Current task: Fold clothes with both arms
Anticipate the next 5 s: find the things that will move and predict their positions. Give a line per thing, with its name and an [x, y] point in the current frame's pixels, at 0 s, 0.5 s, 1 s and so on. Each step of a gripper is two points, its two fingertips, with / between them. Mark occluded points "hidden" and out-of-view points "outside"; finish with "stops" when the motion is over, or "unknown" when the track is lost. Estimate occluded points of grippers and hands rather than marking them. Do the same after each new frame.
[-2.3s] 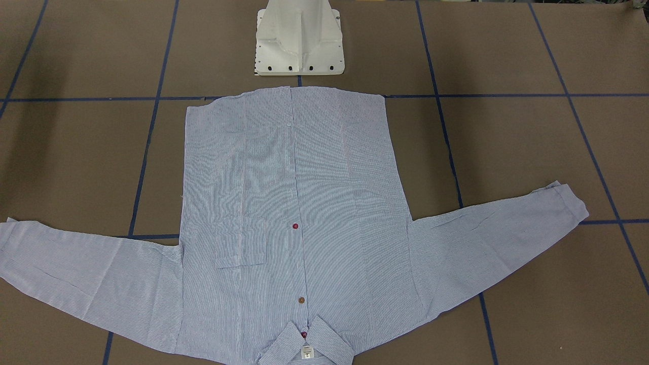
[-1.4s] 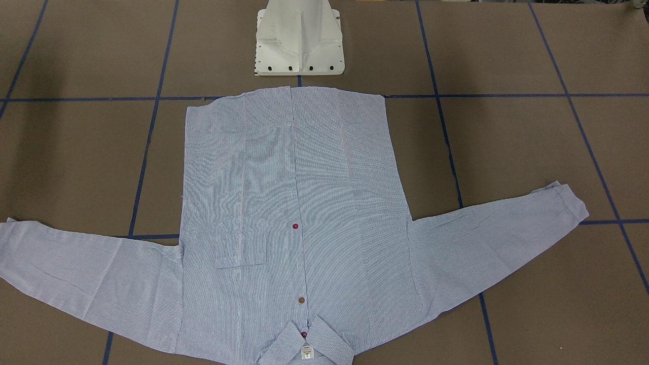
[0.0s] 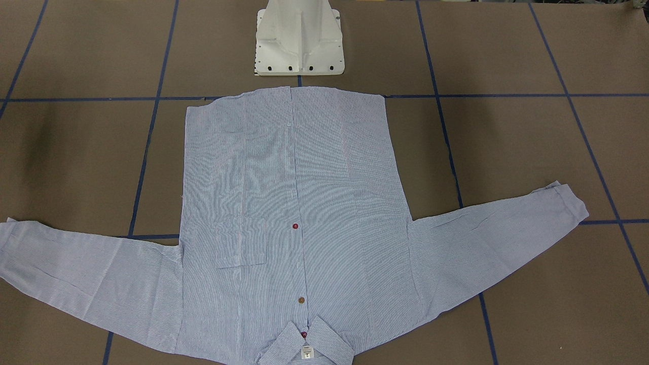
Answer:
light blue striped shirt: [292, 237] [292, 237] [292, 237] [292, 237] [292, 237] [294, 237] [300, 237] [308, 236] [317, 234] stops
robot's right gripper: outside outside [13, 225]/outside [24, 227]/outside [18, 228]/[11, 229] [26, 229]/[24, 229] [91, 250]/[89, 250] [208, 251]/[206, 251] [292, 240]/[290, 240] [324, 229]/[322, 230] [344, 229]/[341, 229]

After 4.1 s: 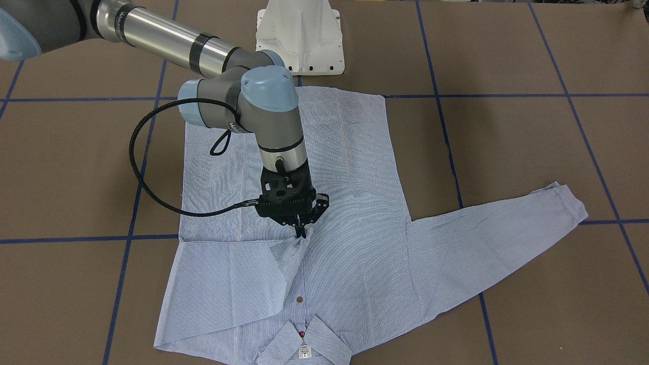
robot's left gripper: outside outside outside outside outside outside outside [634, 186]/[599, 183] [596, 191]/[565, 189] [578, 193]/[549, 191] [572, 194]/[552, 193]
robot's right gripper: [301, 237]/[299, 237] [328, 228]/[326, 229] [352, 230]/[345, 230] [380, 225]/[341, 226] [340, 231]/[295, 232] [221, 224]/[173, 231] [95, 176]/[43, 189] [32, 154]/outside stops

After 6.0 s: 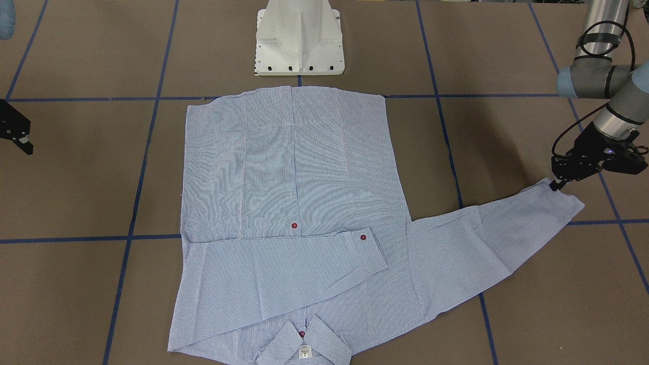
light blue striped shirt: [318, 234] [317, 234] [311, 234] [303, 232] [298, 231] stops
robot's left gripper: [554, 191]/[553, 191] [529, 188]/[528, 188] [481, 201]/[481, 201] [387, 202]/[386, 202] [322, 208]/[321, 208] [287, 197]/[286, 198] [267, 193]/[266, 193] [246, 168]/[221, 169] [280, 156]/[240, 154] [336, 125]/[299, 119] [368, 99]/[333, 93]
robot's right gripper: [30, 152]/outside [29, 152]/outside [30, 152]/outside [31, 152]/outside [31, 152]/outside [31, 153]/outside [31, 153]/outside [34, 150]/outside [46, 144]/outside [110, 106]/[67, 111] [155, 75]/[116, 78]

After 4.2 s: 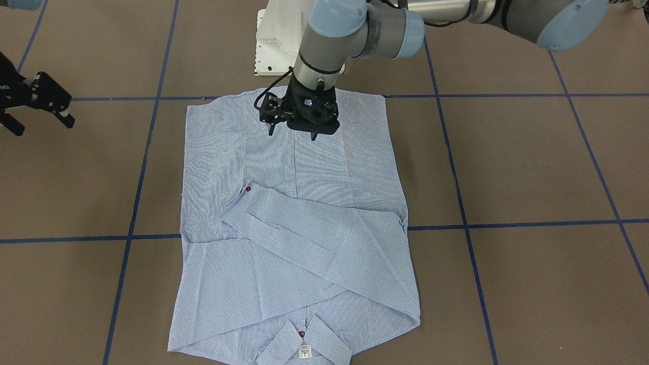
robot's left gripper: [310, 139]/[272, 134] [358, 111]/[323, 105] [373, 92]/[341, 88] [382, 85]/[352, 85] [385, 91]/[359, 93] [380, 94]/[360, 93] [385, 97]/[365, 95] [388, 103]/[370, 101] stops
robot's right gripper: [72, 126]/[25, 133] [144, 86]/[103, 90] [155, 75]/[117, 77] [164, 79]/[129, 80] stops

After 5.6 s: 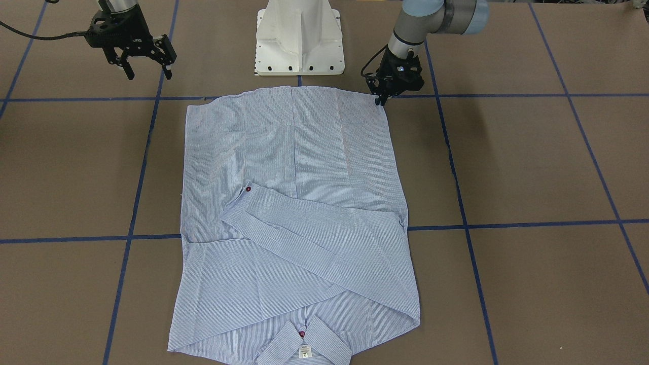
light blue striped shirt: [293, 230] [293, 229] [293, 228] [293, 228] [293, 228] [293, 228] [293, 228] [293, 228] [293, 228] [295, 215] [299, 190]
robot's left gripper: [384, 105]/[374, 104] [378, 101]/[378, 101] [377, 101]/[377, 101] [376, 100]/[376, 100] [375, 100]/[375, 100] [375, 99]/[375, 99] [375, 99]/[375, 99] [375, 99]/[375, 99] [375, 99]/[375, 99] [375, 99]/[375, 99] [371, 78]/[371, 78]
robot's right gripper: [169, 79]/[134, 80] [171, 81]/[137, 82] [172, 86]/[142, 88] [181, 104]/[168, 104] [188, 108]/[176, 109] [190, 109]/[179, 110] [191, 109]/[181, 109] [191, 108]/[183, 109] [190, 109]/[183, 110] [189, 109]/[189, 109] [197, 95]/[197, 95]

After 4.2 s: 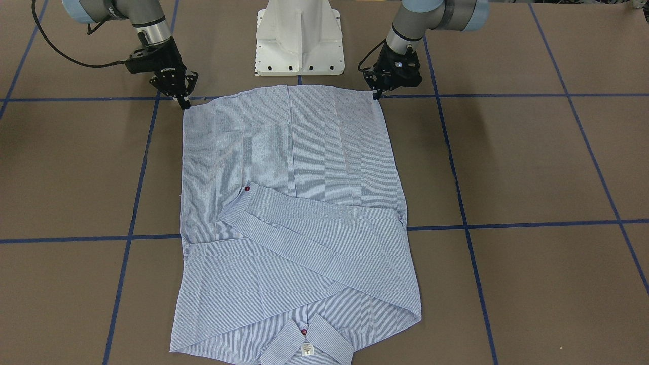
light blue striped shirt: [293, 228] [297, 203] [301, 177] [306, 168] [310, 177] [312, 199] [312, 203] [312, 208] stops
robot's left gripper: [375, 99]/[375, 99] [373, 95]/[373, 95] [369, 49]/[369, 49] [375, 12]/[375, 12] [381, 83]/[380, 83] [410, 131]/[410, 131] [428, 183]/[428, 183] [433, 209]/[433, 209] [435, 222]/[435, 222] [435, 222]/[435, 222] [454, 220]/[434, 218]
robot's right gripper: [190, 110]/[184, 110] [196, 107]/[196, 107] [192, 71]/[192, 71] [182, 52]/[182, 52] [204, 103]/[204, 103] [209, 147]/[209, 147] [198, 180]/[198, 180] [192, 208]/[192, 208] [192, 227]/[192, 227] [184, 235]/[184, 235] [207, 246]/[189, 244]

